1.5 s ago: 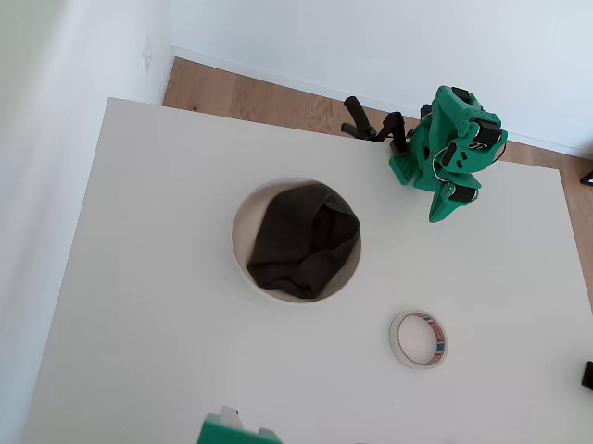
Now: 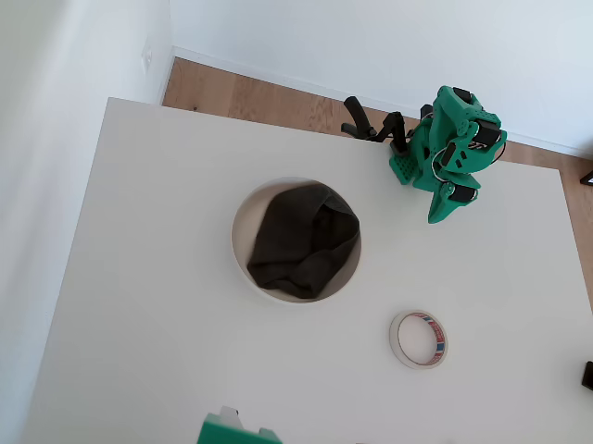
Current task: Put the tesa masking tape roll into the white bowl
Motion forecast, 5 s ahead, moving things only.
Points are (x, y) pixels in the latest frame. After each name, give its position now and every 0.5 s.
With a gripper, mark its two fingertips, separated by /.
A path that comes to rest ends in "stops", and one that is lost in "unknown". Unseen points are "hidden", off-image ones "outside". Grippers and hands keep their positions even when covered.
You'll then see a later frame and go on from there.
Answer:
white masking tape roll: (418, 339) (418, 339) (418, 339) (418, 339) (418, 339) (418, 339) (418, 339) (419, 339) (427, 339) (435, 339) (446, 277)
gripper: (428, 223)/(428, 223) (428, 227)/(428, 227) (420, 254)/(420, 255) (423, 287)/(423, 288) (421, 302)/(420, 312) (422, 303)/(421, 319) (422, 307)/(422, 323) (417, 306)/(416, 320) (422, 311)/(422, 314) (431, 314)/(431, 317) (432, 264)/(433, 266)

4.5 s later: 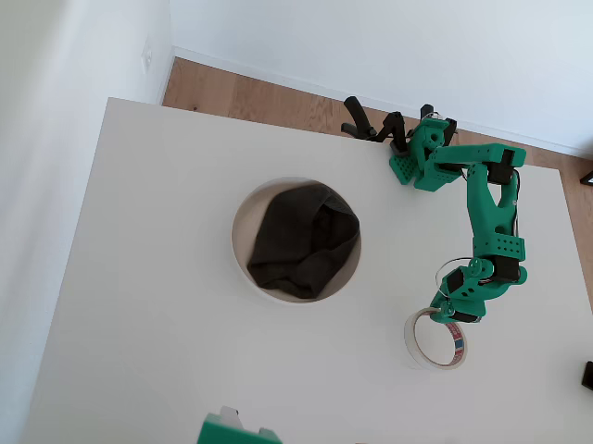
white masking tape roll: (435, 339) (446, 277) (306, 221) (283, 249) (271, 261) stops
gripper: (431, 314)/(431, 317) (432, 264)/(433, 266) (315, 217)/(313, 217) (289, 242)/(287, 243) (289, 249)/(280, 253) (294, 247)/(294, 247) (428, 263)/(428, 263) (492, 229)/(492, 229) (462, 224)/(462, 224) (437, 226)/(437, 226) (431, 224)/(431, 224)

